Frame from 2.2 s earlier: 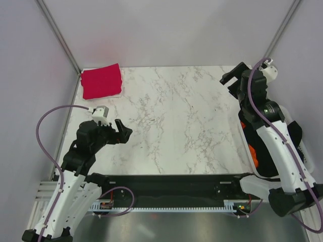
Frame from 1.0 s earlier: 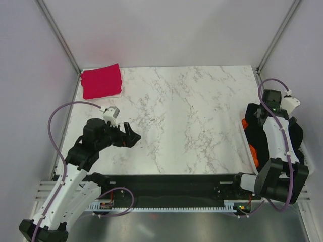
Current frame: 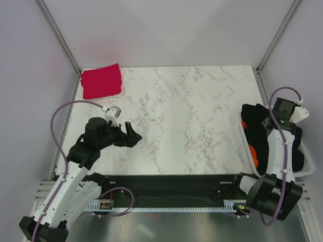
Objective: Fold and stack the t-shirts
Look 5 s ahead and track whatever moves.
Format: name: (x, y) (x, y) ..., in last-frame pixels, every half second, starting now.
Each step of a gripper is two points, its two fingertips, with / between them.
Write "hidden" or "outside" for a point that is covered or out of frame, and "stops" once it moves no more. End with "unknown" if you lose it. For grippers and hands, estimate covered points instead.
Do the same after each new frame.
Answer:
black t-shirt: (272, 140) (255, 104) (209, 138) (208, 138) (208, 138) (207, 138) (206, 138) (197, 137) (194, 137) stops
robot's left gripper: (127, 134)/(141, 137) (127, 134)/(141, 136) (124, 133)/(139, 135) (129, 134)/(144, 135) (124, 131)/(140, 133) (117, 134)/(133, 135) (116, 133)/(132, 134) (113, 134)/(129, 134) (124, 145)/(139, 142) (126, 152)/(139, 148) (134, 147)/(134, 147)
robot's right gripper: (270, 126)/(270, 126) (262, 48)/(262, 48) (178, 100)/(191, 105) (195, 121)/(212, 122) (192, 121)/(206, 122) (188, 114)/(196, 114) (174, 114)/(174, 114) (127, 152)/(141, 142) (168, 132)/(184, 127) (183, 140)/(199, 137) (189, 143)/(205, 141)

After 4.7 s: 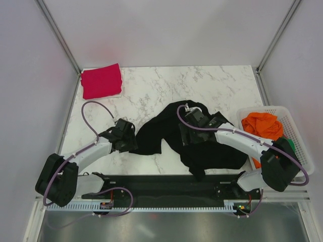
black t-shirt: (194, 137) (194, 138) (182, 123) (169, 110) (169, 110) (169, 110) (169, 110) (169, 110) (168, 110) (157, 110) (149, 130)
robot's left gripper: (129, 149)/(137, 147) (127, 136)/(127, 136) (106, 125)/(106, 125) (107, 129)/(107, 129) (109, 131)/(109, 131) (109, 130)/(109, 130) (109, 130)/(109, 130) (109, 130)/(109, 130) (109, 130)/(109, 130) (86, 103)/(86, 103) (26, 99)/(26, 99)
robot's right gripper: (184, 142)/(200, 139) (198, 139)/(214, 140) (185, 114)/(200, 112) (182, 111)/(198, 108) (188, 147)/(199, 147) (187, 150)/(194, 150) (190, 151)/(190, 151) (190, 148)/(198, 148) (192, 147)/(192, 147) (202, 106)/(202, 106) (265, 92)/(265, 92)

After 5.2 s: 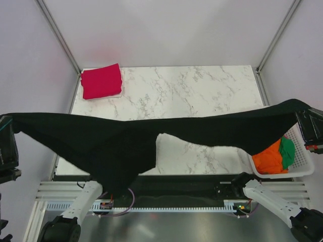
black t-shirt: (149, 140) (164, 144) (176, 143) (179, 142) (177, 138) (171, 128) (169, 123) (169, 123) (169, 123) (169, 122) (167, 119)
robot's left gripper: (7, 110)/(7, 110) (87, 39)/(87, 39) (110, 91)/(125, 84) (124, 121)/(139, 117) (126, 118)/(140, 114) (115, 99)/(129, 95) (111, 95)/(129, 92) (132, 164)/(147, 163) (141, 172)/(154, 172) (146, 171)/(146, 171) (126, 156)/(126, 156)
robot's right gripper: (295, 99)/(295, 99) (232, 62)/(232, 62) (211, 87)/(229, 88) (200, 115)/(216, 116) (186, 107)/(200, 109) (170, 85)/(181, 90) (171, 86)/(184, 91) (203, 118)/(220, 121) (206, 132)/(222, 136) (205, 137)/(221, 142) (193, 134)/(208, 139)

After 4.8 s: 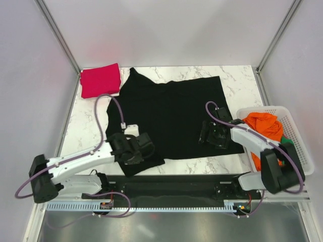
black t-shirt: (169, 121) (164, 117) (164, 116) (164, 116) (164, 117) (166, 118) (164, 118) (166, 114) (167, 111) stops
robot's left gripper: (136, 160)/(136, 160) (120, 151)/(120, 151) (120, 149)/(120, 149) (119, 148)/(119, 148) (119, 148)/(119, 148) (117, 146)/(117, 146) (124, 135)/(124, 135) (127, 101)/(127, 101) (133, 85)/(133, 85) (120, 81)/(136, 87) (102, 129)/(117, 122)
robot's right gripper: (199, 142)/(215, 147) (181, 126)/(195, 128) (206, 140)/(222, 145) (215, 146)/(222, 150) (218, 147)/(218, 147) (225, 145)/(225, 145) (224, 133)/(224, 133) (225, 118)/(225, 118) (224, 115)/(224, 115) (218, 105)/(232, 114) (213, 129)/(228, 137)

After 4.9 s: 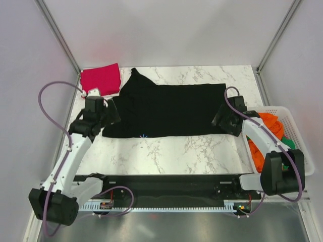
black t-shirt: (167, 109) (167, 109) (167, 109) (163, 114) (161, 122) (160, 127) (160, 127) (160, 127) (160, 128) (161, 129) (163, 131)
robot's left gripper: (101, 122)/(117, 116) (100, 140)/(111, 128) (106, 139)/(111, 131) (94, 128)/(94, 128) (94, 142)/(96, 138) (88, 130)/(95, 116) (122, 79)/(134, 71) (127, 87)/(137, 82) (131, 80)/(131, 80) (123, 87)/(123, 87) (120, 132)/(120, 132)
robot's right gripper: (214, 124)/(228, 132) (218, 126)/(229, 132) (221, 124)/(226, 127) (213, 124)/(222, 128) (214, 140)/(228, 147) (209, 128)/(224, 136) (203, 127)/(218, 132) (203, 128)/(219, 133) (204, 129)/(220, 133) (203, 125)/(219, 130) (206, 97)/(222, 101)

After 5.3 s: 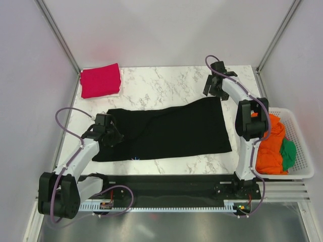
robot's left gripper: (123, 139)/(123, 139) (125, 140)/(125, 140) (125, 141)/(125, 141) (126, 129)/(126, 129) (126, 130)/(126, 130) (127, 135)/(127, 135) (127, 136)/(127, 136) (123, 122)/(123, 122) (116, 125)/(116, 125) (114, 140)/(114, 140) (112, 150)/(120, 143)
robot's right gripper: (209, 95)/(223, 99) (212, 94)/(224, 98) (216, 97)/(216, 97) (221, 98)/(221, 98) (217, 93)/(225, 96) (213, 97)/(220, 99) (216, 96)/(216, 97) (214, 96)/(214, 96) (218, 103)/(218, 103) (224, 116)/(224, 116) (213, 110)/(228, 115)

